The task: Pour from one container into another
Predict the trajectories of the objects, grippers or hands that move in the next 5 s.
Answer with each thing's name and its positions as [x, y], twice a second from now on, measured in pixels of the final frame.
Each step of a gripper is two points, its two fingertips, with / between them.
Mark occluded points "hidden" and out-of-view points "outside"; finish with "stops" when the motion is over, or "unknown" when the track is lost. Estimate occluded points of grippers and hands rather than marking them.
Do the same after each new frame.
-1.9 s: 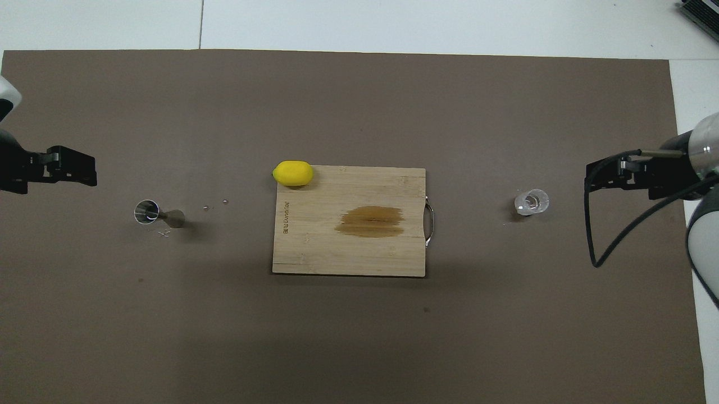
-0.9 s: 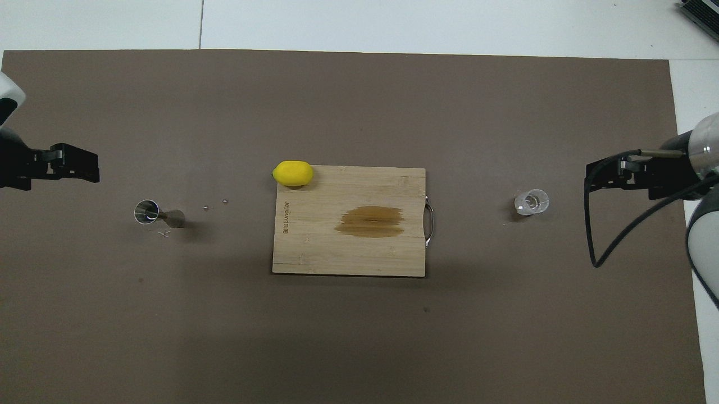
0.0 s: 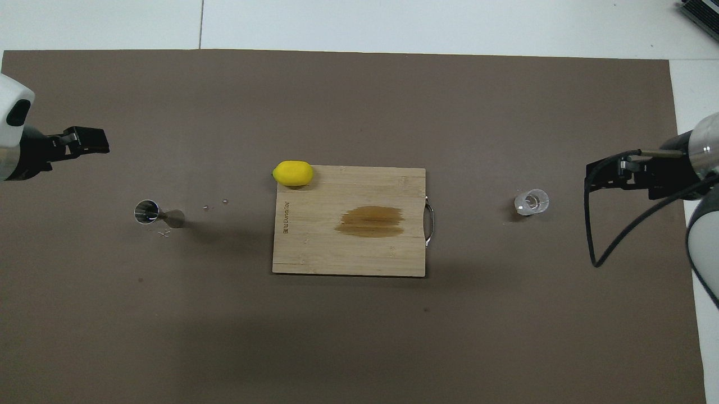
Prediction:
robot's left gripper: [102, 145]/[48, 162] [96, 114]/[45, 126] [119, 128]/[73, 138] [158, 157]/[114, 162] [146, 179]/[108, 177] [134, 176]/[109, 178] [115, 180]/[100, 179] [114, 193]/[109, 183] [122, 210]/[117, 182] [133, 240]/[129, 201] [143, 242]/[135, 200]

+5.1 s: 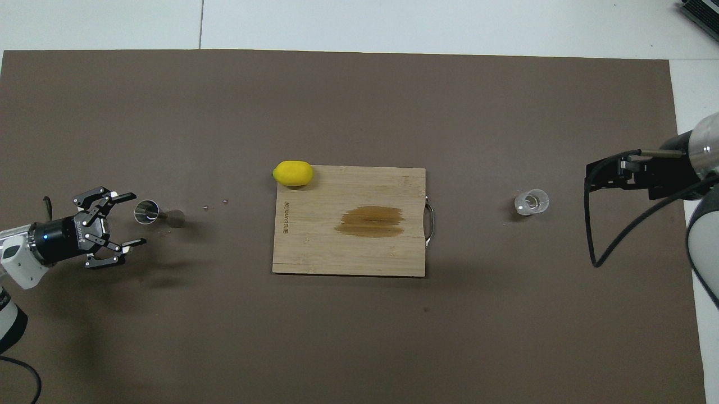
steel jigger: [158, 214] [158, 214] [158, 214] [158, 213] [159, 210] [170, 203] [226, 204] [262, 206] [325, 210] [366, 214] [376, 215]
robot's left gripper: [142, 237]/[132, 196] [150, 231]/[138, 190] [156, 231]/[144, 191] [158, 222]/[149, 195] [156, 213]/[148, 192] [174, 208]/[167, 185] [231, 210]/[228, 186] [283, 216]/[281, 191] [343, 214]/[337, 190] [380, 219]/[371, 197] [384, 220]/[373, 199]

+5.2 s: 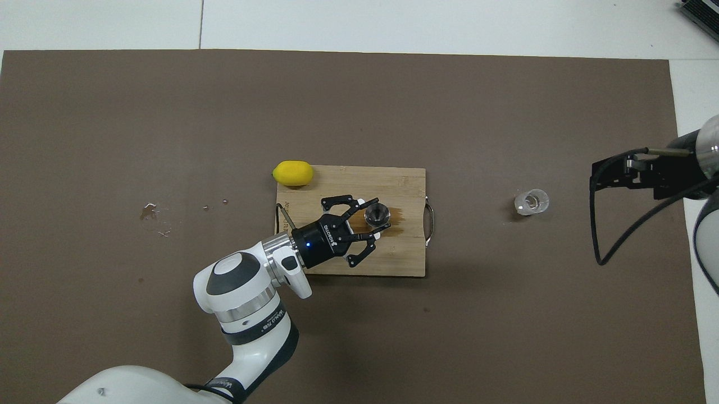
small clear glass: [531, 203] [531, 203] [531, 203] [531, 203] [531, 203] [531, 203] [531, 203] [531, 203] [531, 203] [531, 202] [518, 197]
robot's left gripper: [389, 221]/[378, 200] [388, 220]/[377, 199] [386, 228]/[370, 197] [371, 232]/[350, 195] [312, 232]/[295, 192] [219, 244]/[218, 201] [119, 255]/[135, 210] [86, 252]/[111, 205] [58, 221]/[90, 170] [57, 220]/[77, 162] [54, 225]/[49, 169]
robot's right gripper: [654, 192]/[594, 184] [654, 192]/[594, 184] [654, 188]/[595, 175] [644, 196]/[604, 161] [610, 192]/[587, 151] [593, 198]/[577, 160] [578, 207]/[566, 170] [556, 215]/[543, 179] [546, 217]/[534, 181] [535, 218]/[524, 186] [525, 208]/[520, 188]

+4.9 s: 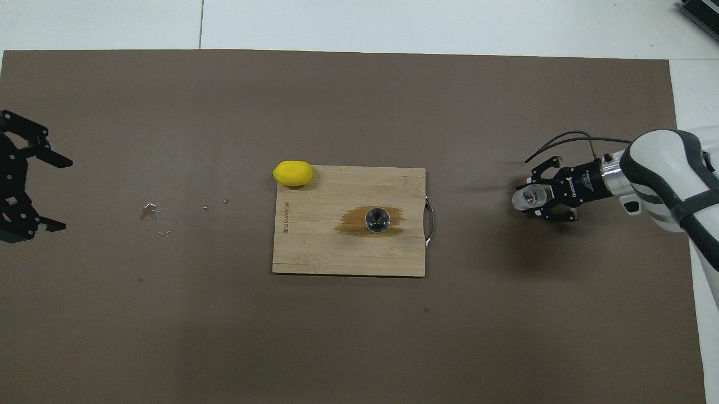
small clear glass: [529, 198] [490, 197] [450, 196] [412, 195] [397, 198] [392, 204] hidden hidden hidden [393, 203] [404, 200]
robot's left gripper: [57, 225]/[63, 166] [47, 212]/[18, 165] [57, 198]/[2, 172] [55, 166]/outside [65, 169]/outside [71, 160]/[6, 172] [84, 162]/[20, 173] [93, 164]/[30, 173] [97, 167]/[33, 176] stops
robot's right gripper: [526, 209]/[520, 188] [522, 202]/[516, 181] [457, 209]/[446, 189] [413, 207]/[403, 185] [405, 210]/[393, 190] stops

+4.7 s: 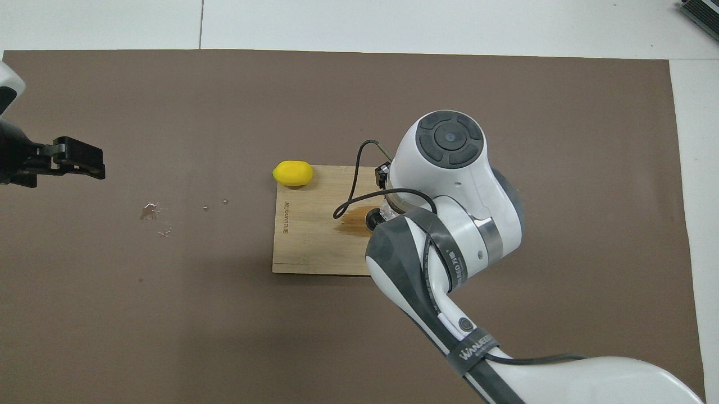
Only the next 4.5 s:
small clear glass: [393, 203] [413, 197] [459, 191] [518, 202] [544, 207] stops
robot's left gripper: [98, 171]/[34, 179] [98, 172]/[34, 180] [91, 172]/[26, 180] [95, 173]/[31, 181] [90, 179]/[24, 187] stops
robot's right gripper: [406, 218]/[392, 198] [423, 207]/[413, 186] [484, 205]/[477, 184] [531, 219]/[524, 199] [544, 220]/[537, 194] [566, 215]/[558, 175] [588, 215]/[563, 181] [577, 201]/[533, 183] [625, 170]/[569, 159] [653, 178]/[592, 170]

